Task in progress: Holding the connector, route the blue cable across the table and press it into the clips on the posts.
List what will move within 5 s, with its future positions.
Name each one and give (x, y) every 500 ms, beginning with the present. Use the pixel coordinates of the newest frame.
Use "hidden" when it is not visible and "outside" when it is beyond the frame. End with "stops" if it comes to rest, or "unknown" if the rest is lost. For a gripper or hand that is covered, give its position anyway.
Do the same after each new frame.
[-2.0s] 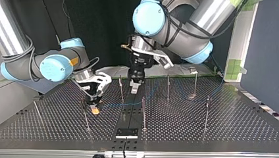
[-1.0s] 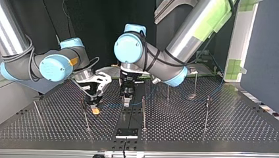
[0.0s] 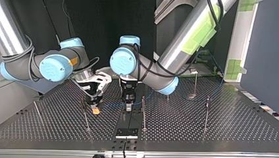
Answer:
blue cable with connector: (163, 92) (163, 90) (164, 89) (164, 88) (164, 86) (165, 84) (165, 82) (163, 83) (162, 84) (160, 86) (159, 86)
robot's left gripper: (129, 108) (130, 107) (130, 99) (133, 91) (134, 86) (135, 76) (134, 70) (132, 76) (132, 78) (132, 83) (134, 93)
robot's right gripper: (99, 107) (99, 107) (102, 103) (105, 91) (106, 81) (107, 76) (106, 66) (101, 71) (98, 73) (96, 78) (91, 83)

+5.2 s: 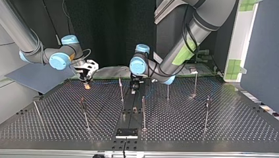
blue cable with connector: (158, 87) (158, 87) (157, 87) (157, 87) (155, 87) (155, 87) (155, 87) (155, 87) (155, 87) (152, 88) (148, 88)
robot's left gripper: (133, 93) (130, 87) (124, 77) (111, 70) (108, 71) (108, 79) (108, 83) (108, 86) (108, 86) (110, 86) (105, 90)
robot's right gripper: (90, 84) (90, 84) (90, 84) (90, 83) (87, 85) (87, 86) (87, 86) (87, 86) (87, 86) (86, 87) (76, 97)

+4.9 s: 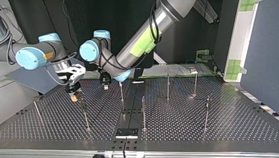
blue cable with connector: (150, 88) (143, 89) (139, 89) (136, 89) stops
robot's left gripper: (106, 89) (101, 95) (97, 98) (97, 105) (100, 108) (97, 103) (98, 97) (89, 90) (92, 92) (104, 95) (109, 91)
robot's right gripper: (78, 95) (68, 100) (64, 101) (63, 103) (60, 103) (60, 104) (60, 103) (61, 103) (62, 103) stops

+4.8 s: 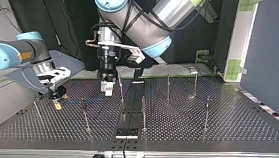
robot's left gripper: (107, 92) (114, 87) (108, 68) (117, 56) (126, 50) stops

